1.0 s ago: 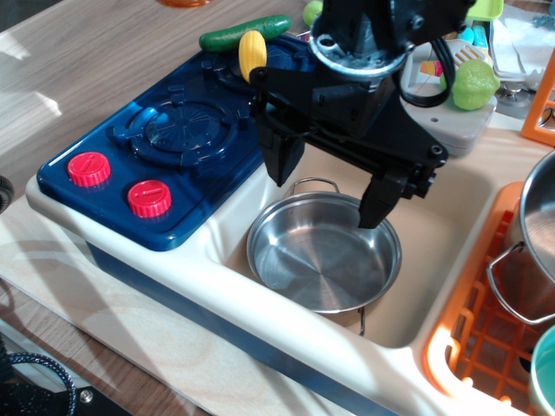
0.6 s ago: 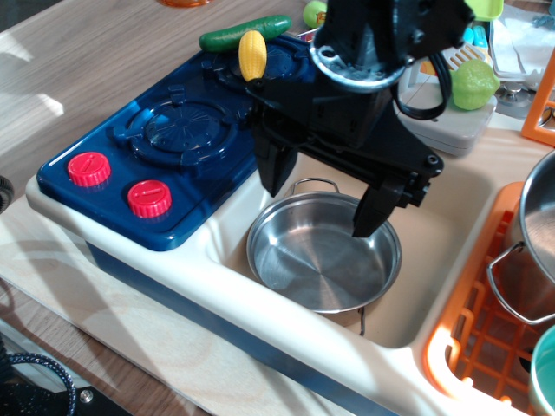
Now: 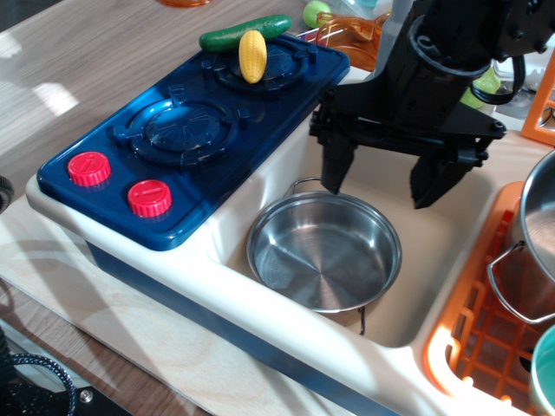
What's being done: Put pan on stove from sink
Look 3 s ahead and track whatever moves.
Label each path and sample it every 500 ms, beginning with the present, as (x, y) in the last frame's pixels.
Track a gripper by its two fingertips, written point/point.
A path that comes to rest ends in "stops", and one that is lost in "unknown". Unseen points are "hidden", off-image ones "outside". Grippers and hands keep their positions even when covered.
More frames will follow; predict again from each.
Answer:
shallow steel pan: (323, 254) (324, 253) (324, 250) (325, 248) (292, 208) (250, 158) (208, 109)
black gripper: (332, 192)/(419, 207) (345, 227)/(425, 233) (360, 234)/(416, 236) (375, 240)/(407, 239) (349, 206)/(374, 207) (312, 162)/(334, 167) (276, 117)/(295, 127)

